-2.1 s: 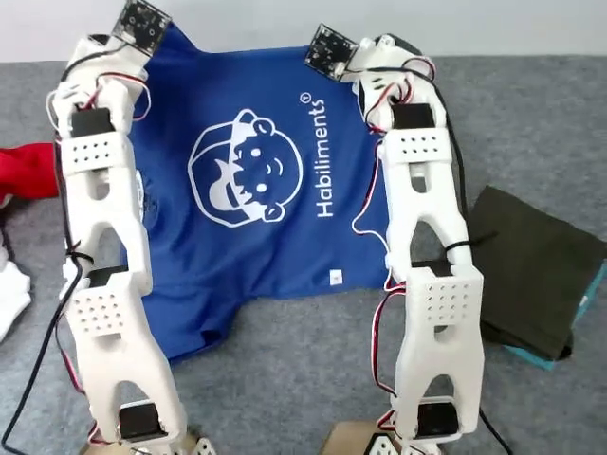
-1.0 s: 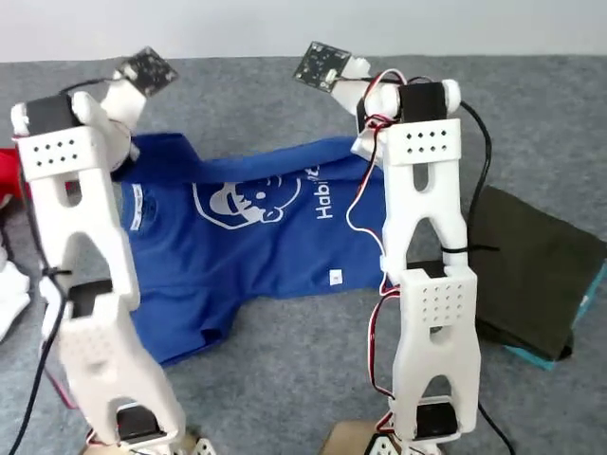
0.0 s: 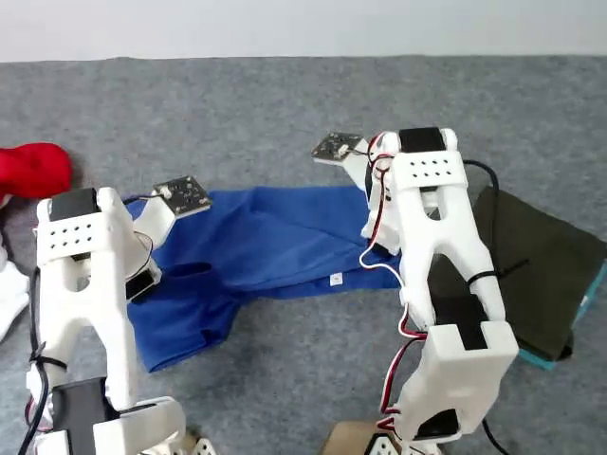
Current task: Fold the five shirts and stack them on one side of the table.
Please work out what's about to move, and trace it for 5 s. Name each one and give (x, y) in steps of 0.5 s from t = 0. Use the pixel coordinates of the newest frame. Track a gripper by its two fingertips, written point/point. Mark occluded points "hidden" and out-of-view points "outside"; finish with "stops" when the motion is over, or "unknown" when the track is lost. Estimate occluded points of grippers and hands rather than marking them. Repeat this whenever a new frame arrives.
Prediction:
left gripper: (144, 282)/(150, 286) (130, 275)/(136, 284) (116, 267)/(121, 282) (109, 261)/(115, 278) (108, 258)/(114, 275) (96, 265)/(102, 281) (49, 292)/(57, 303) outside outside outside outside
right gripper: (384, 250)/(391, 246) (380, 233)/(388, 228) (375, 215)/(386, 209) (370, 198)/(382, 191) (361, 188)/(374, 181) (344, 196)/(355, 189) (304, 231)/(313, 223) (252, 276)/(257, 267) (199, 321)/(200, 310) (180, 345)/(178, 330) (186, 356)/(180, 334)

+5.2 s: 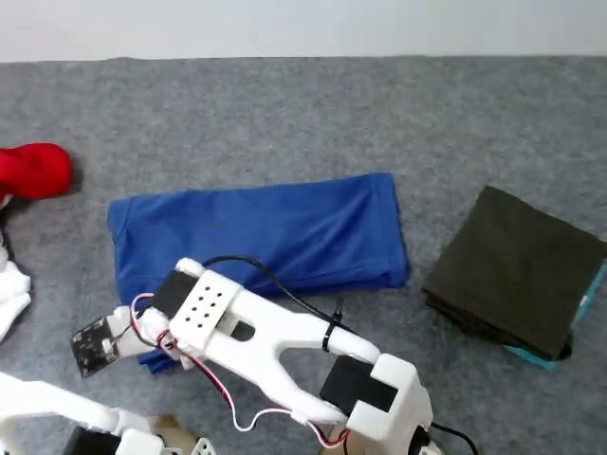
right gripper: (188, 360)/(180, 336) (180, 361)/(172, 337) (173, 362)/(164, 339) (166, 360)/(161, 345) (165, 356)/(162, 349) (170, 324)/(168, 317) (173, 296)/(171, 289) (169, 299)/(168, 291) (163, 318)/(161, 311) (161, 309)/(160, 301) (162, 295)/(162, 287)

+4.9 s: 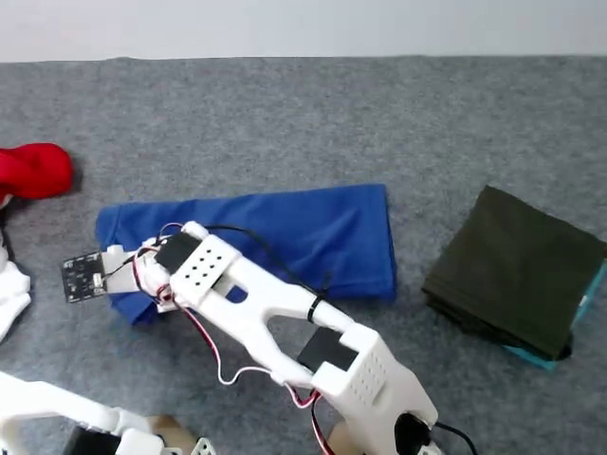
right gripper: (159, 301)/(158, 294) (173, 270)/(174, 261) (187, 238)/(190, 229) (190, 250)/(194, 241) (190, 269)/(194, 260) (185, 259)/(190, 249) (165, 270)/(169, 261) (144, 305)/(146, 296) (172, 277)/(175, 267) (201, 242)/(206, 234) (242, 208)/(252, 202)

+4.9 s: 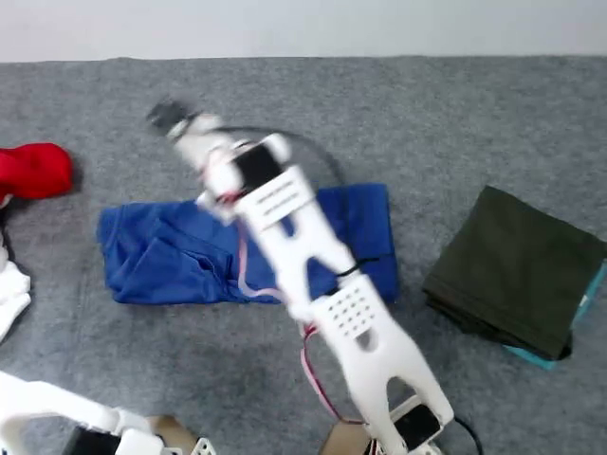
blue T-shirt: (249, 247) (249, 247) (249, 247) (249, 247) (249, 247) (273, 243) (297, 238) (260, 241) (237, 242) (234, 242) (232, 242)
right gripper: (224, 212)/(231, 206) (315, 192)/(332, 190) (343, 212)/(377, 210) (342, 229)/(380, 227) (346, 233)/(371, 231) (373, 218)/(386, 217) (381, 204)/(389, 203) (266, 224)/(273, 219) (197, 248)/(202, 241) (175, 232)/(183, 221) (193, 214)/(206, 199)

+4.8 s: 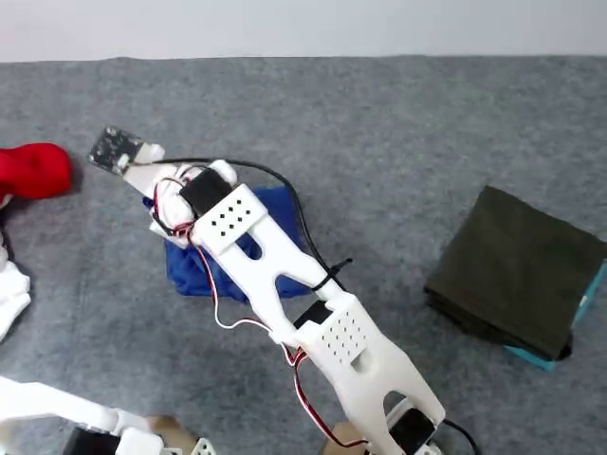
blue T-shirt: (233, 242) (230, 244) (228, 247) (225, 251) (225, 251) (225, 251) (225, 251) (226, 252) (234, 253) stops
right gripper: (165, 218)/(178, 201) (235, 209)/(249, 197) (223, 221)/(235, 211) (211, 234)/(221, 224) (241, 245)/(252, 236) (281, 254)/(295, 247) (290, 264)/(304, 258) (266, 273)/(277, 266) (290, 267)/(300, 262) (289, 244)/(298, 238) (287, 221)/(295, 215)

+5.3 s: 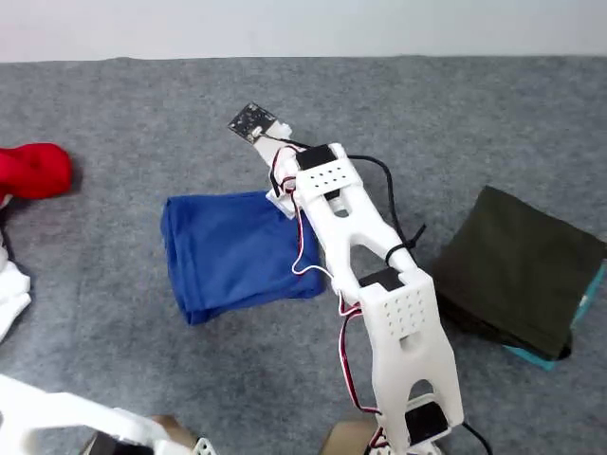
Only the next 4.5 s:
right gripper: (286, 207)/(294, 201) (241, 210)/(247, 204) (195, 214)/(199, 206) (175, 204)/(180, 196) (197, 221)/(202, 213) (187, 257)/(192, 249) (168, 297)/(172, 288) (208, 248)/(220, 239) (250, 256)/(271, 246) (247, 253)/(293, 249)

